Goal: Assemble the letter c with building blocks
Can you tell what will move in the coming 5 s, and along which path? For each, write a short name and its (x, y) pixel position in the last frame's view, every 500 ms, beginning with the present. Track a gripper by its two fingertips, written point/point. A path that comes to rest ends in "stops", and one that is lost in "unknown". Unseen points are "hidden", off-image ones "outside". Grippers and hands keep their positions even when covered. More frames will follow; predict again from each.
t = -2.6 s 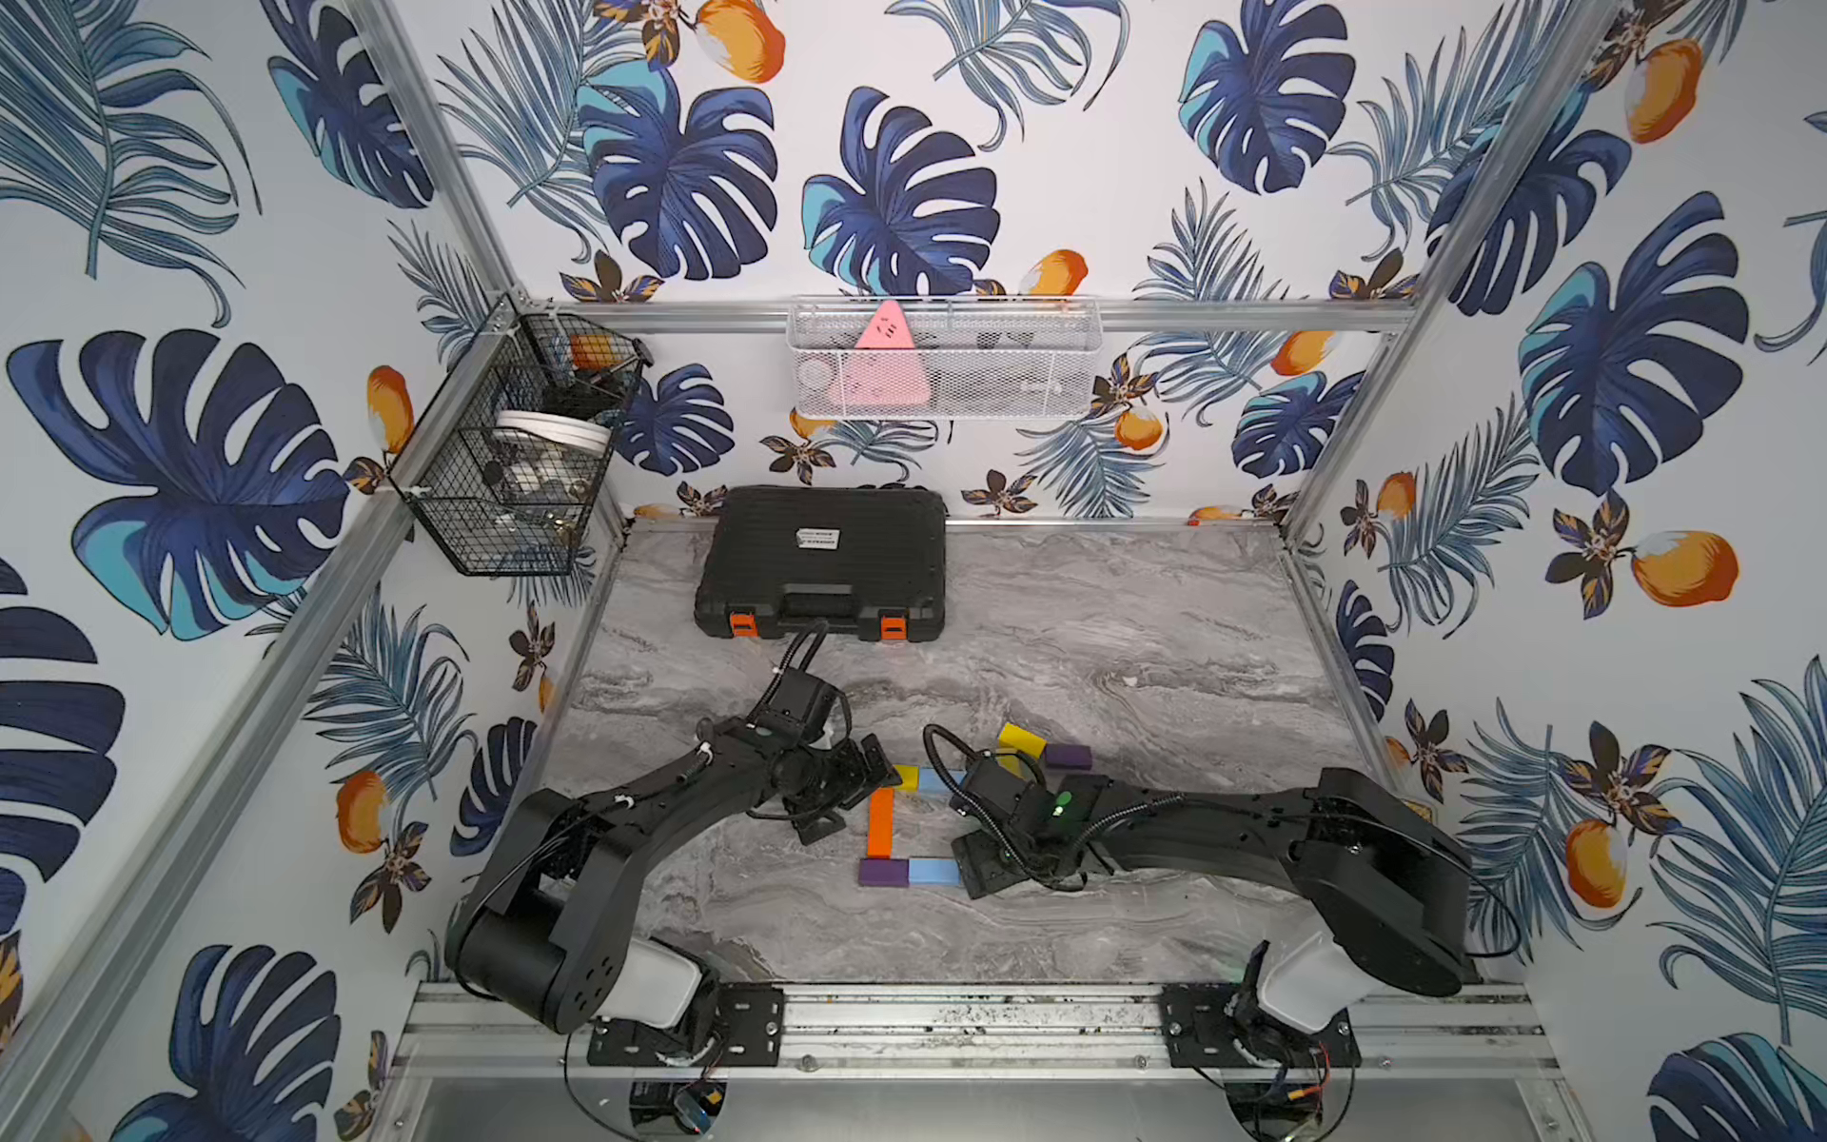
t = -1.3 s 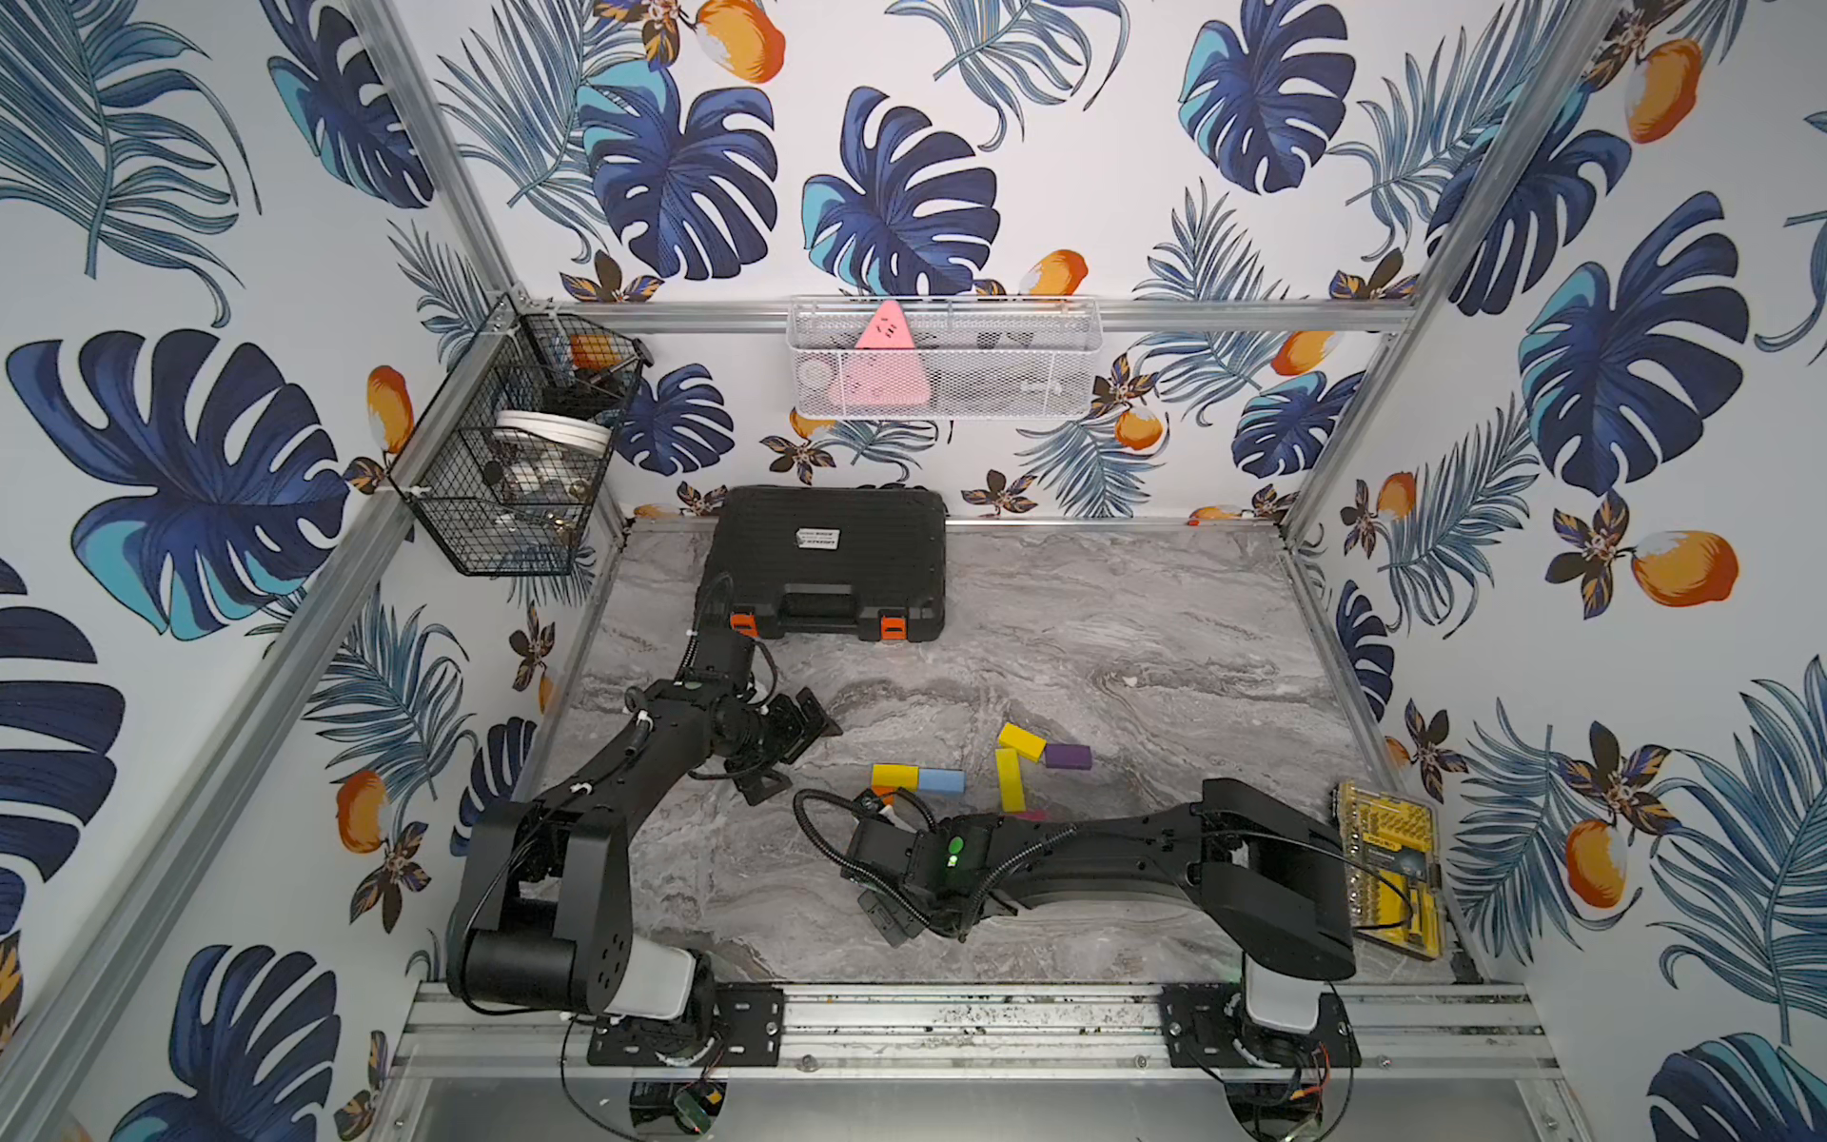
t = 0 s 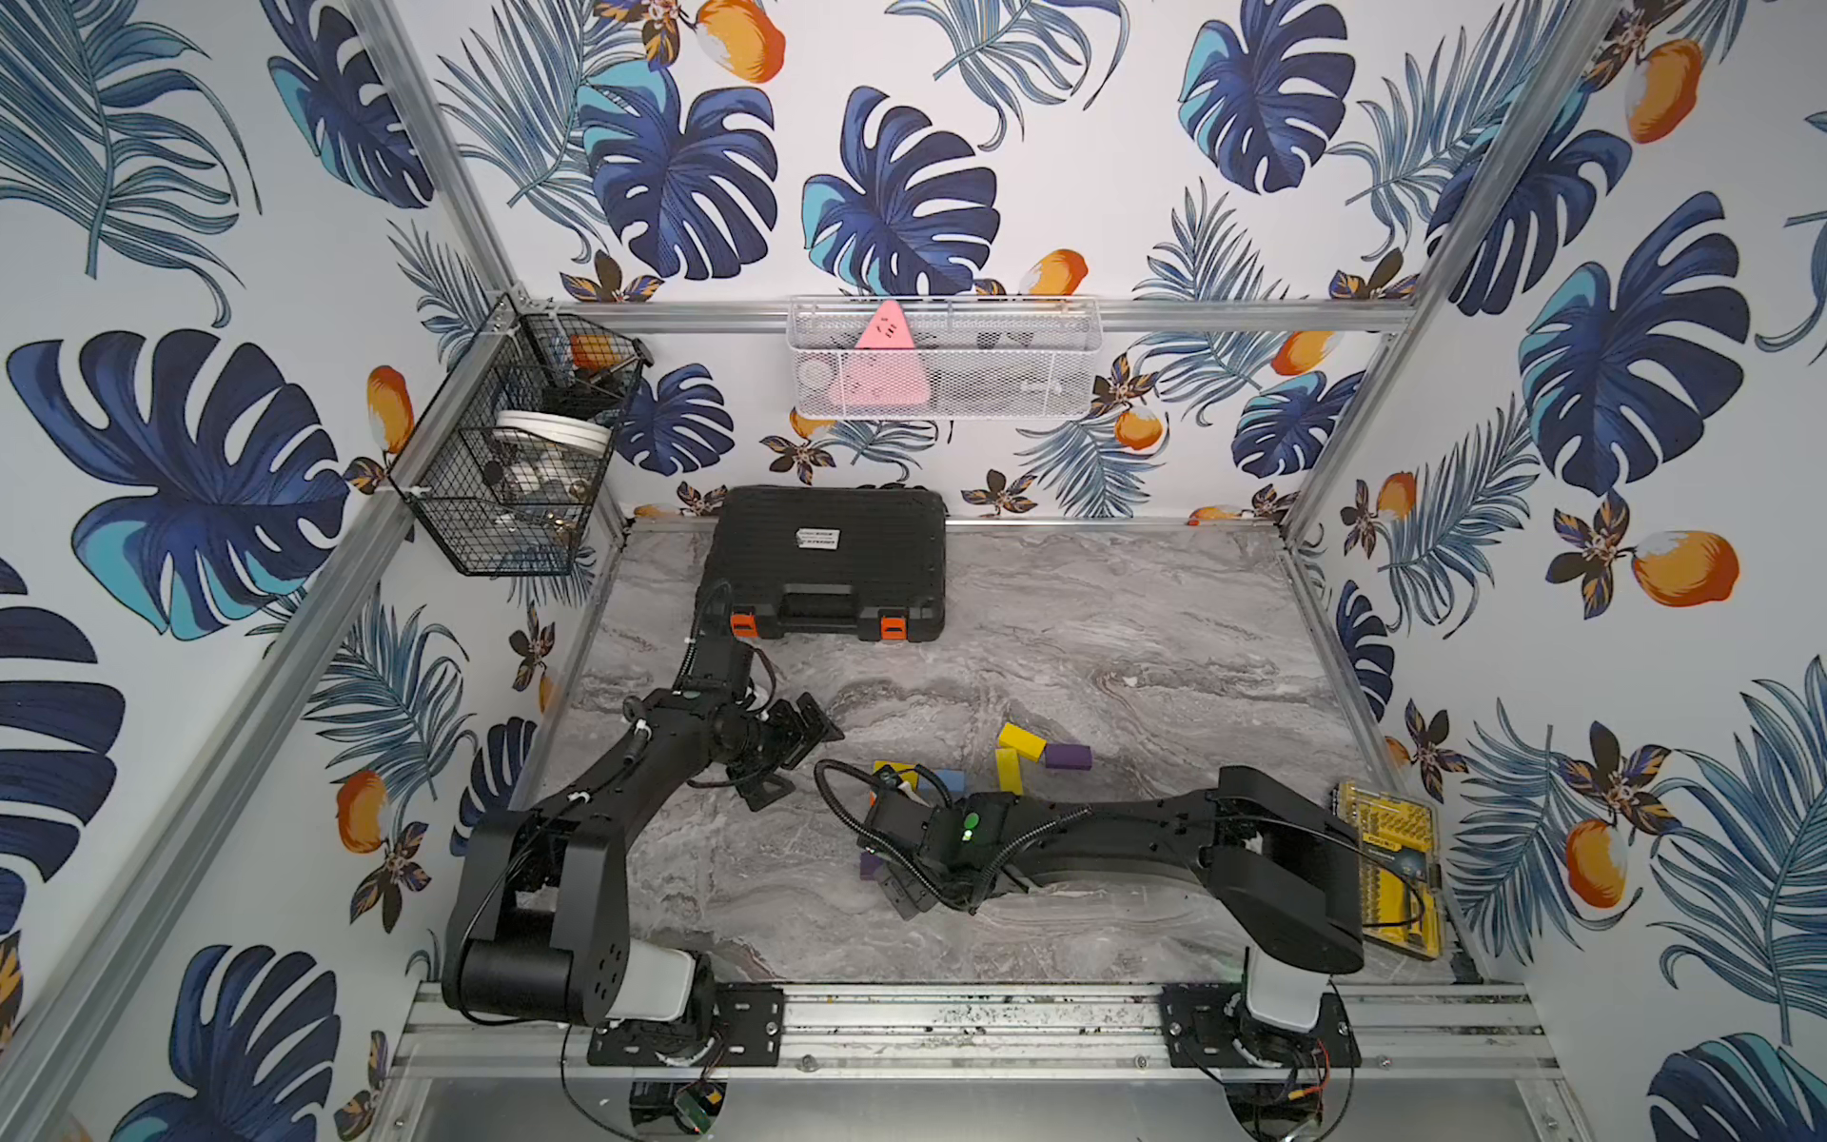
left gripper: (791, 791)/(839, 734) (816, 831)/(866, 776) (829, 844)/(882, 790) (844, 811)/(901, 761) (930, 750)/(989, 717) (973, 737)/(1033, 712) (998, 737)/(1058, 712) (1009, 748)/(1069, 722) (1008, 751)/(1068, 725) (1005, 751)/(1065, 725) (984, 737)/(1044, 708)
right gripper: (899, 914)/(871, 862) (950, 883)/(938, 826) (987, 872)/(981, 815) (1053, 871)/(1045, 809) (1127, 809)/(1093, 774) (1134, 788)/(1091, 750) (1128, 783)/(1085, 738) (1125, 780)/(1085, 734) (1114, 771)/(1079, 726) stops

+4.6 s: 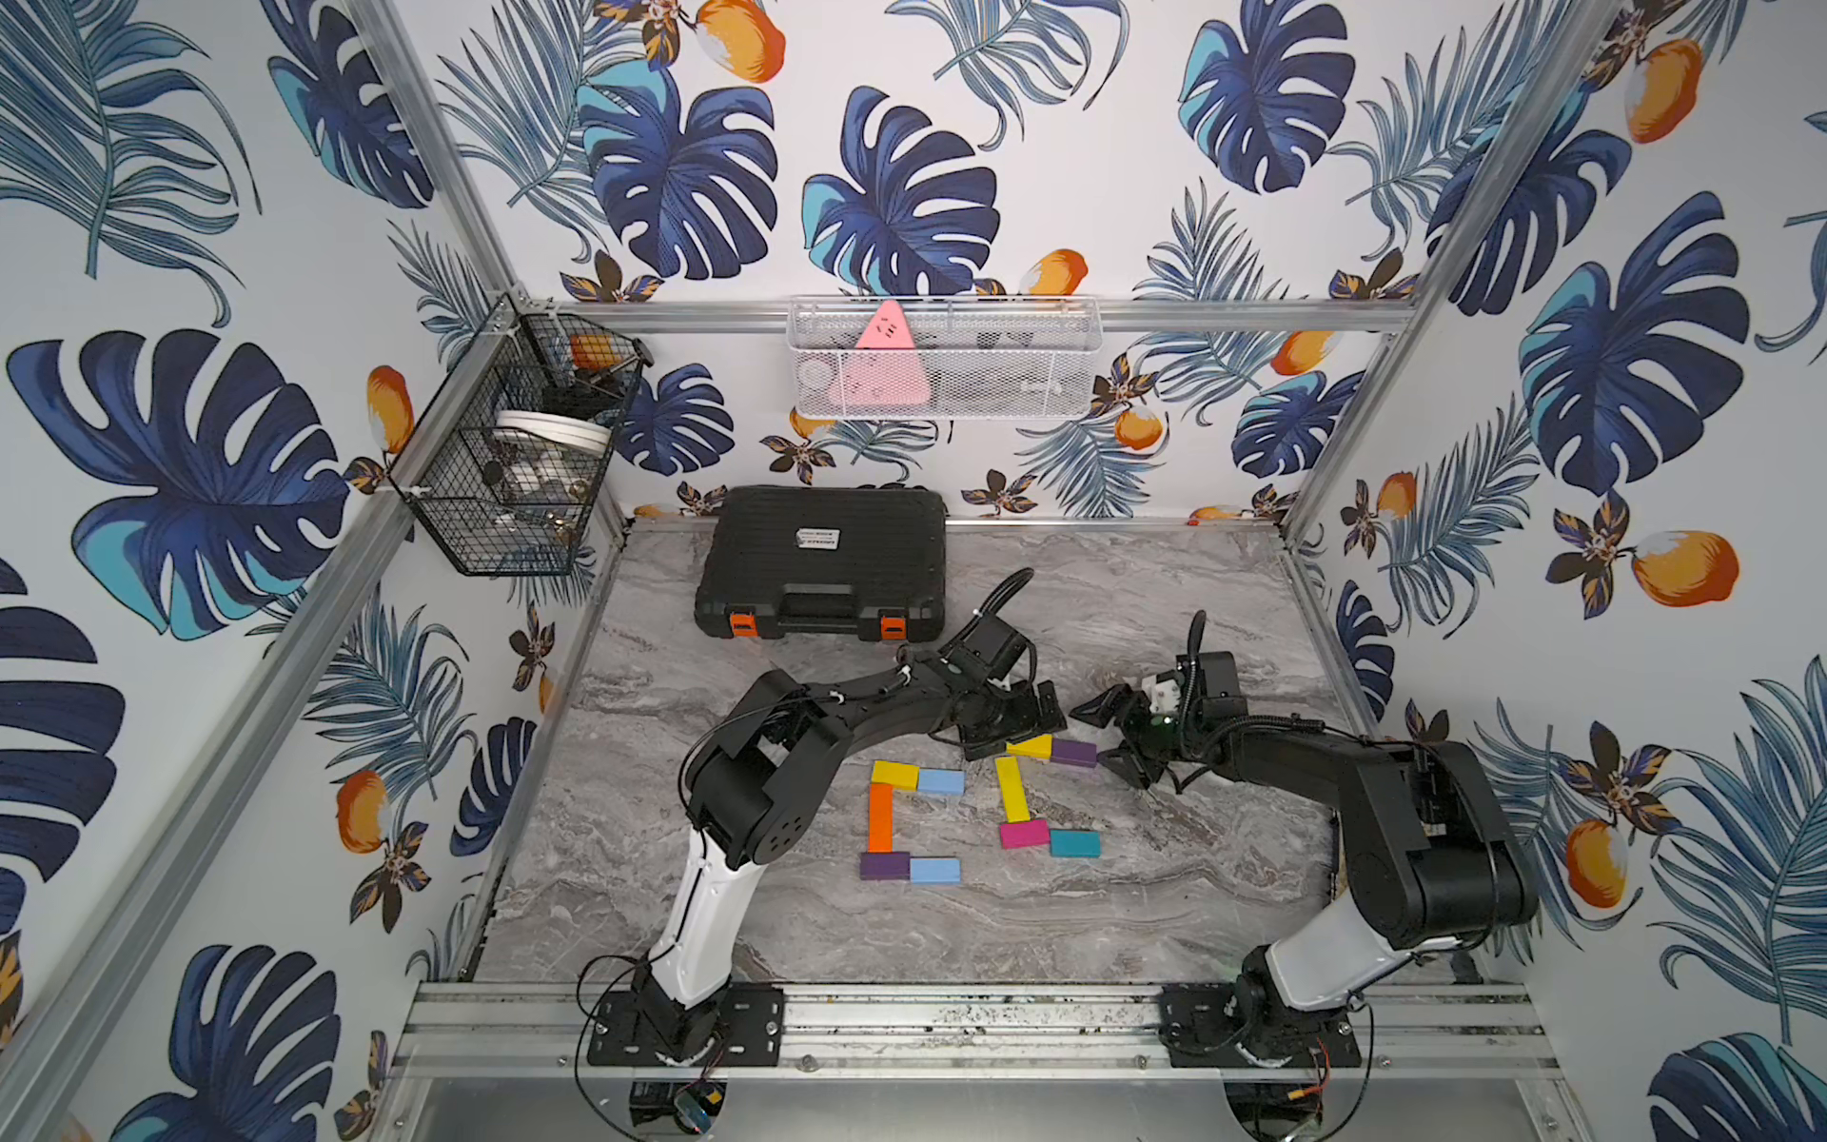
left gripper: (1005, 751)/(1065, 725) (977, 733)/(1037, 702) (975, 767)/(1035, 740) (990, 777)/(1050, 751) (1000, 772)/(1060, 746) (970, 798)/(1037, 775) (980, 817)/(1047, 794) (992, 826)/(1055, 799) (996, 826)/(1059, 797) (986, 820)/(1051, 792) (981, 818)/(1047, 789)
right gripper: (1099, 759)/(1070, 714) (1111, 764)/(1077, 718) (1132, 797)/(1093, 754) (1136, 812)/(1096, 769) (1138, 814)/(1096, 771) (1137, 839)/(1096, 798) (1116, 852)/(1076, 812) (1101, 849)/(1061, 811) (1099, 848)/(1057, 811) (1111, 846)/(1064, 814) (1115, 845)/(1067, 815)

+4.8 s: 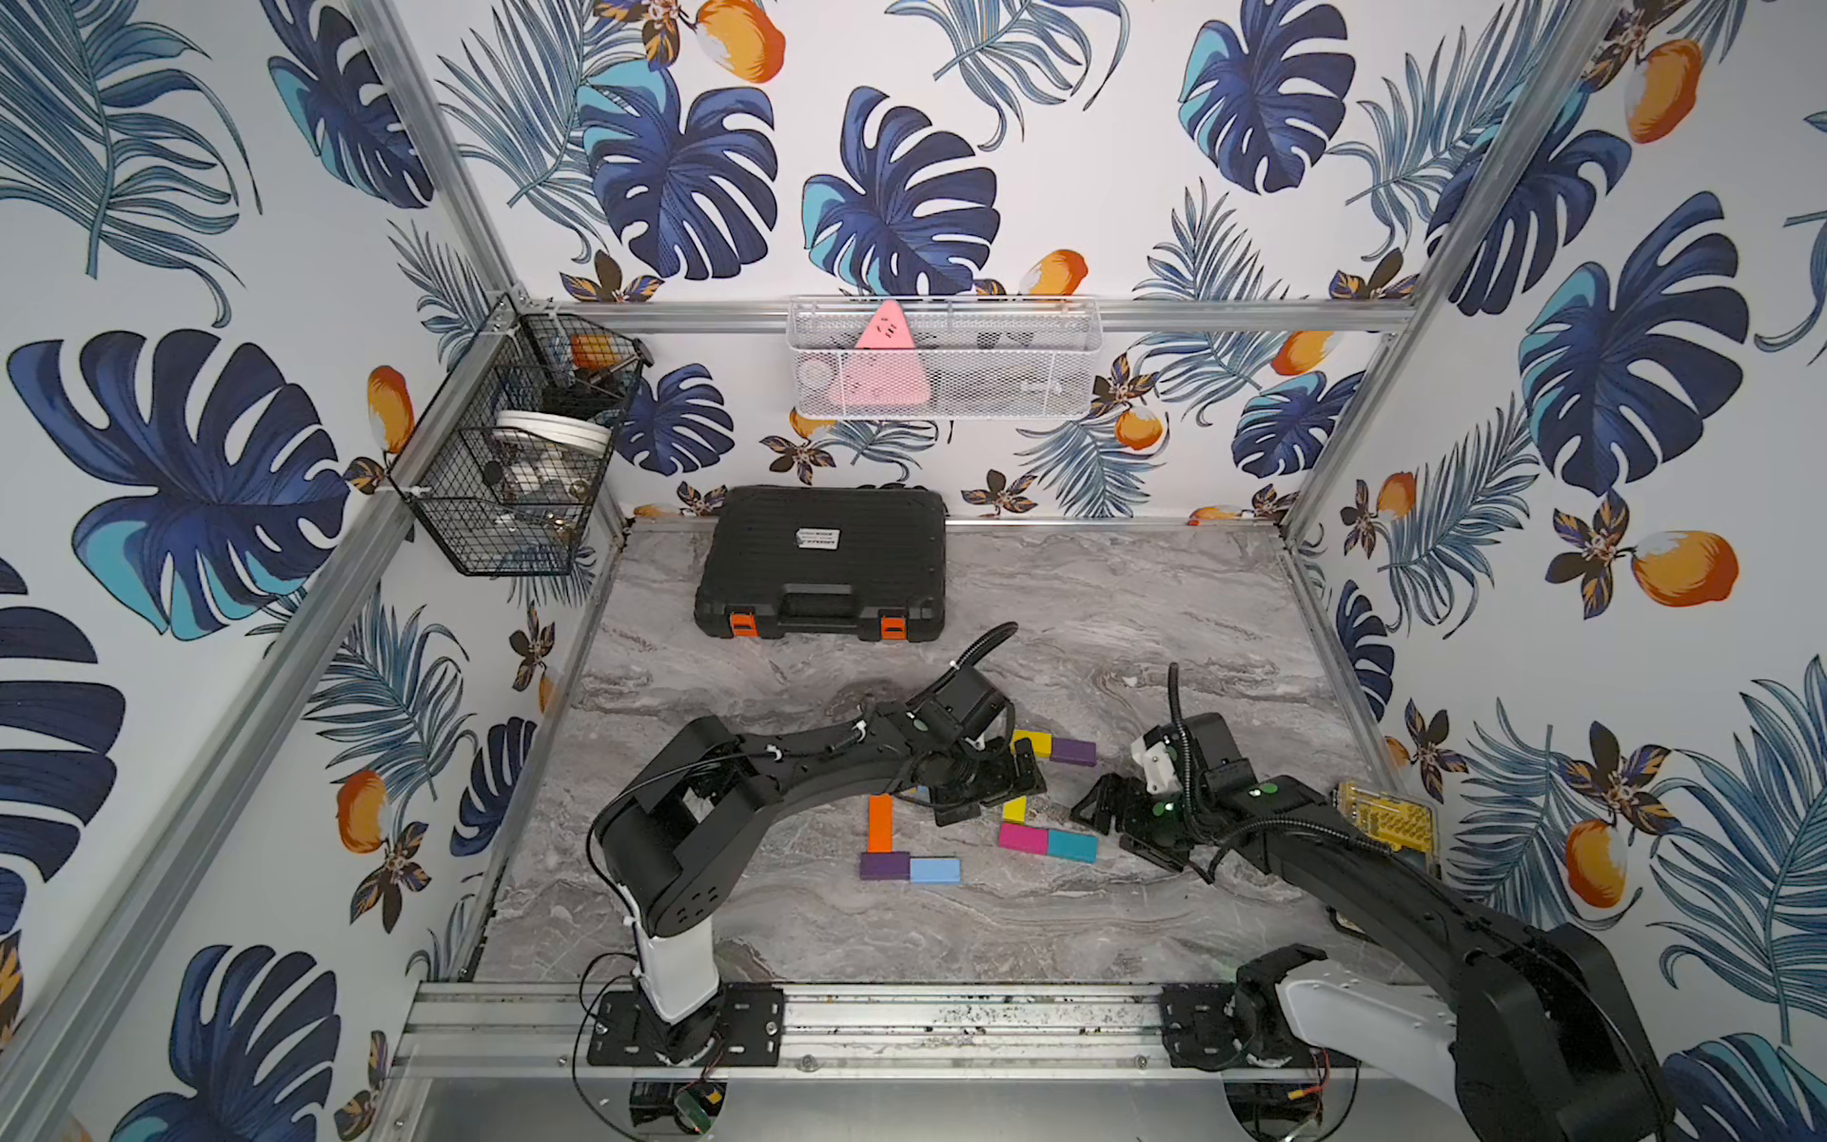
left gripper: (979, 817)/(1045, 788) (984, 820)/(1049, 790) (988, 823)/(1054, 792) (991, 823)/(1056, 792) (993, 819)/(1056, 788) (993, 817)/(1056, 785) (985, 814)/(1051, 782) (922, 771)/(991, 739) (851, 769)/(912, 731) (827, 755)/(883, 709) (825, 751)/(879, 704)
right gripper: (1119, 845)/(1070, 817) (1109, 845)/(1063, 813) (1099, 845)/(1055, 810) (1093, 843)/(1051, 806) (1093, 837)/(1051, 799) (1093, 834)/(1051, 797) (1102, 837)/(1053, 799) (1113, 828)/(1065, 799) (1052, 817)/(1007, 796) (977, 794)/(939, 778) (952, 794)/(918, 782)

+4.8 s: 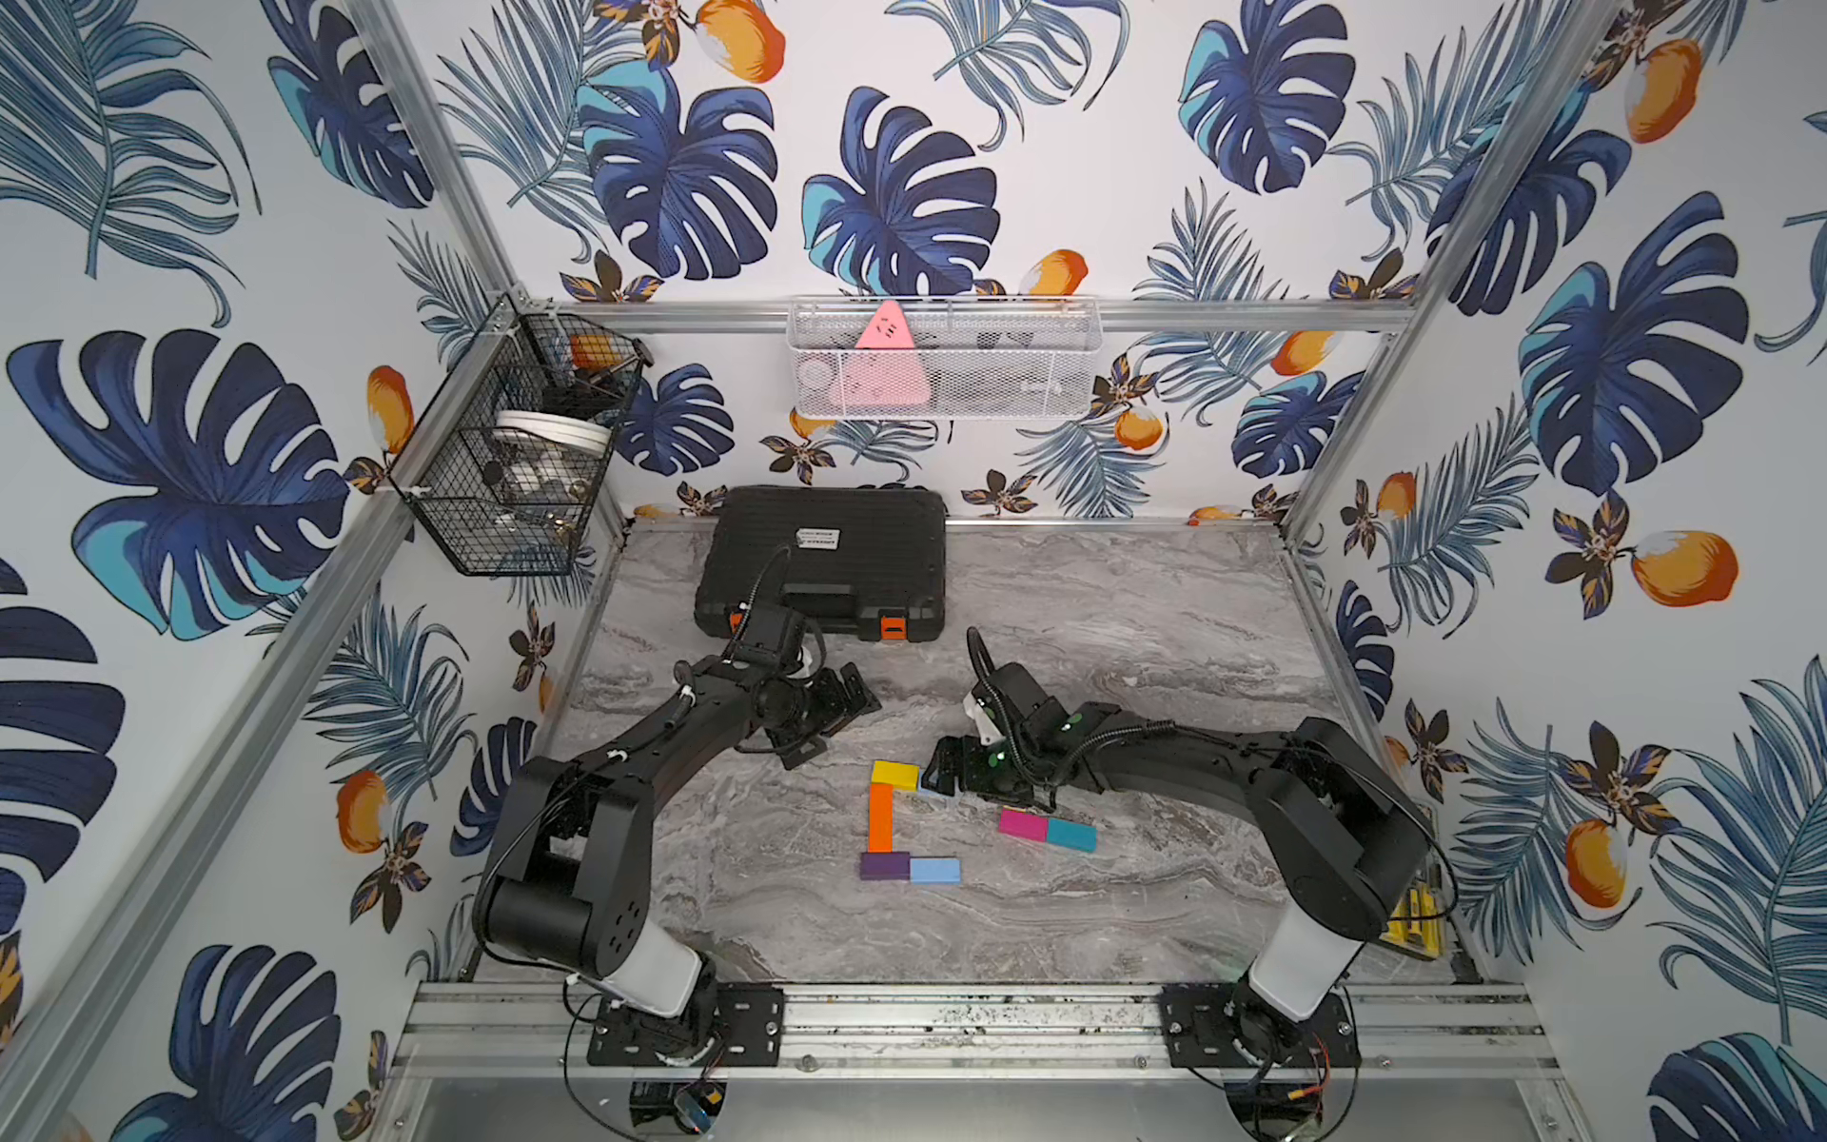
left gripper: (825, 751)/(879, 705) (825, 751)/(879, 702) (825, 751)/(879, 702) (817, 724)/(864, 693) (786, 734)/(823, 719) (765, 769)/(797, 758) (768, 740)/(803, 734) (773, 744)/(807, 736) (757, 759)/(791, 751) (774, 739)/(808, 734) (771, 739)/(805, 734)
right gripper: (956, 794)/(922, 782) (945, 794)/(911, 782) (947, 794)/(913, 782) (1048, 739)/(1016, 726) (1165, 730)/(1145, 713) (1164, 753)/(1144, 736) (1156, 742)/(1133, 725) (1156, 742)/(1133, 725) (1150, 771)/(1128, 754) (1156, 737)/(1136, 719) (1156, 737)/(1136, 719)

